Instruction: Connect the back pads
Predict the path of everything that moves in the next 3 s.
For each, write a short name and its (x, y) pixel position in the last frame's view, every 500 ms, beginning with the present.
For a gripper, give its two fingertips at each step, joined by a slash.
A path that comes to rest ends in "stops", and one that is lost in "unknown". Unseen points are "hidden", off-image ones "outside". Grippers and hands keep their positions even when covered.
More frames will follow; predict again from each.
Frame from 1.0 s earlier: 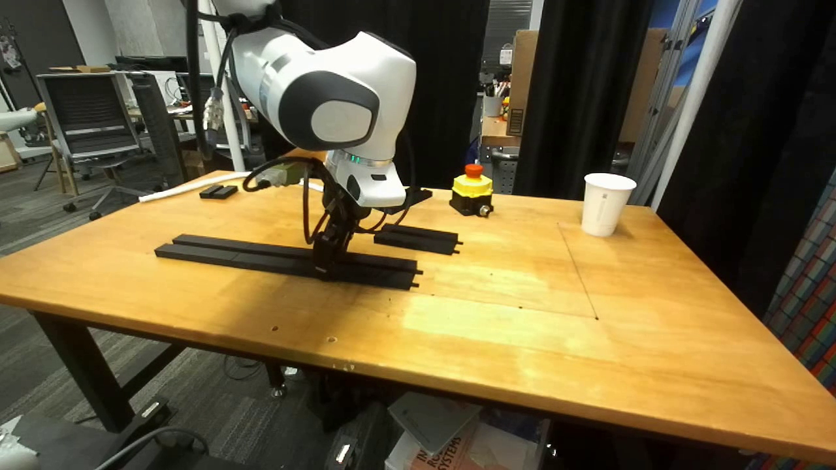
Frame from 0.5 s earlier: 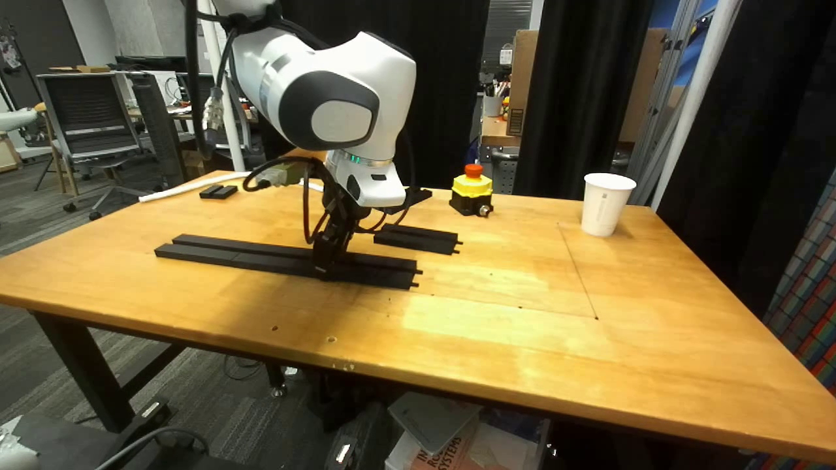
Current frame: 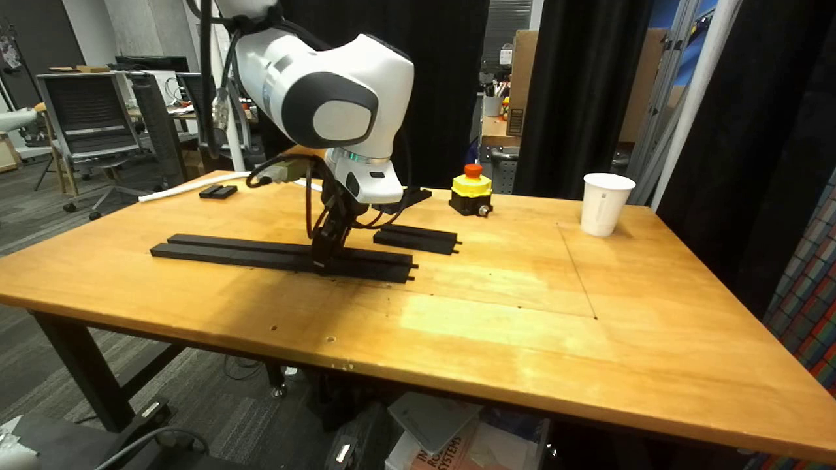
gripper: (321, 272)/(335, 252) (319, 271)/(337, 245) (318, 267)/(333, 239) (292, 234)/(290, 207) (236, 194)/(207, 173) (176, 157)/(105, 143) (228, 139)/(134, 140)

